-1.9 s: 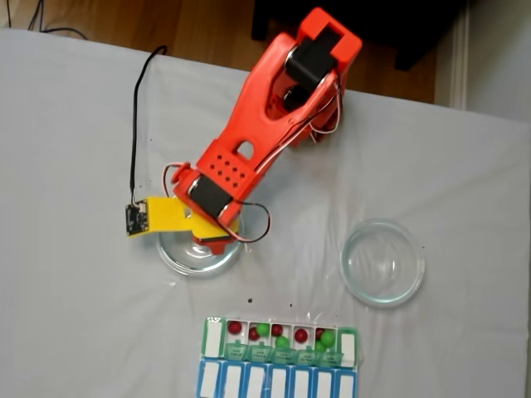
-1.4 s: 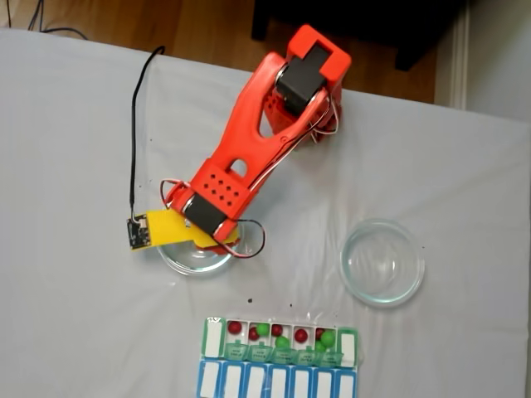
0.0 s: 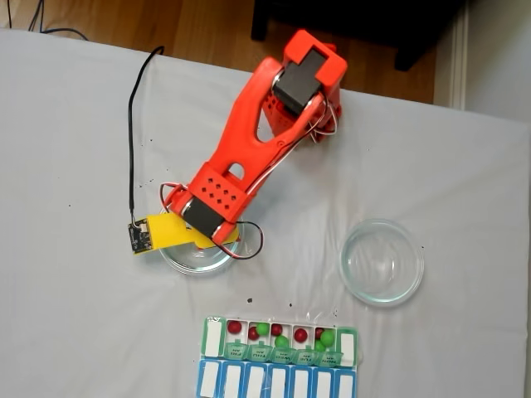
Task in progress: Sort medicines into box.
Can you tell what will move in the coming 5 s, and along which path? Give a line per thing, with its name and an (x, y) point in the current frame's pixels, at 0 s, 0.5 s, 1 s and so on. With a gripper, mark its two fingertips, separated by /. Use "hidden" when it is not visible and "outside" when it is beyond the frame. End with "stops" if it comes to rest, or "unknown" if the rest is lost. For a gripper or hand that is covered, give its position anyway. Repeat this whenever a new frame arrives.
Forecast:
robot gripper: (213, 236)/(211, 226) (191, 232)/(190, 221) (207, 266)/(207, 255) (224, 299)/(224, 288) (241, 332)/(241, 322) stops

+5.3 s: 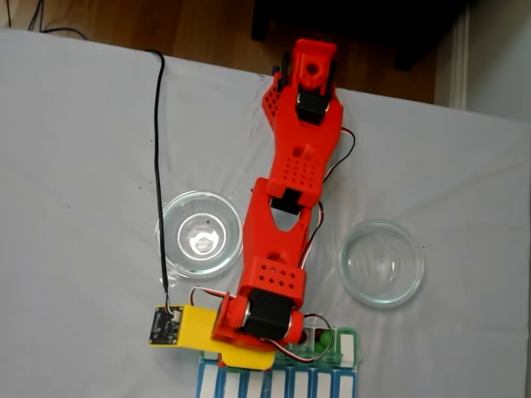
robot gripper: (241, 337)/(242, 324) (241, 338)/(242, 324) (241, 338)/(242, 323) (241, 337)/(243, 321) (264, 326)/(265, 310) (297, 332)/(299, 316) (323, 351)/(323, 337) (338, 368)/(336, 356) (336, 374)/(334, 363) (334, 366)/(333, 357) (330, 347)/(329, 339)

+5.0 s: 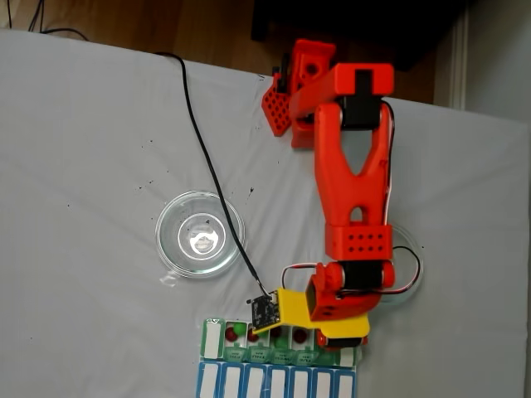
green TUE lid: (304, 357) (304, 357) (304, 357) (304, 357) (303, 354) (302, 349) (302, 345) stops
robot gripper: (330, 347)/(329, 339) (329, 342)/(328, 333) (319, 353)/(319, 344) (311, 371)/(311, 362) (309, 360)/(309, 350) (307, 348)/(307, 340) (308, 345)/(308, 337) (301, 361)/(302, 352) (291, 371)/(292, 362) (289, 360)/(290, 352) (287, 352)/(288, 343)

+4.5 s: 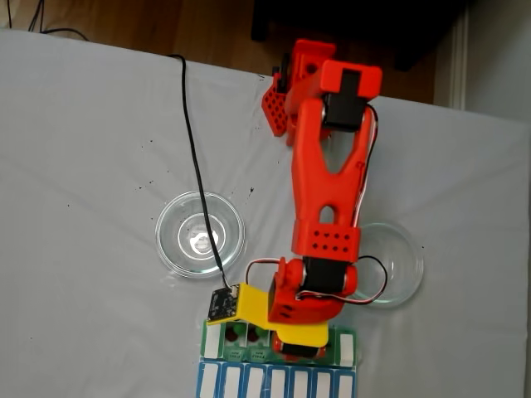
green THU lid: (259, 355) (259, 355) (259, 355) (259, 355) (259, 355) (259, 353) (258, 348) (258, 344) stops
robot gripper: (289, 360)/(290, 352) (287, 352)/(288, 343) (283, 350)/(283, 342) (273, 359)/(274, 350) (264, 368)/(265, 358) (257, 368)/(258, 359) (254, 356)/(255, 347) (250, 345)/(252, 336) (252, 338)/(253, 330) (261, 336)/(262, 328) (261, 337)/(262, 330)

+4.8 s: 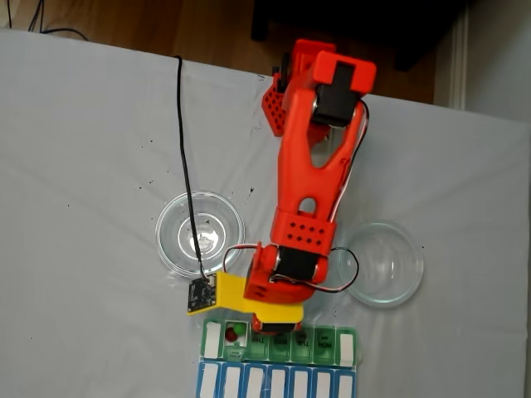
green FRI lid: (235, 354) (235, 354) (235, 354) (235, 354) (235, 351) (235, 345) (236, 340) stops
robot gripper: (266, 333)/(267, 326) (254, 343)/(255, 335) (242, 353)/(243, 344) (232, 361)/(234, 351) (233, 357)/(234, 348) (237, 354)/(238, 345) (241, 350)/(241, 342) (241, 349)/(241, 341) (241, 349)/(241, 341) (239, 345)/(240, 337) (238, 344)/(239, 336)

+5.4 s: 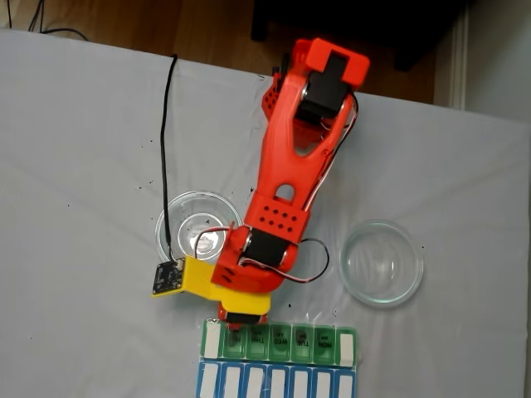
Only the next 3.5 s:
robot gripper: (232, 330)/(233, 322) (256, 318)/(255, 309) (278, 264)/(276, 255) (283, 209)/(278, 202) (294, 208)/(285, 196) (294, 213)/(284, 197) stops

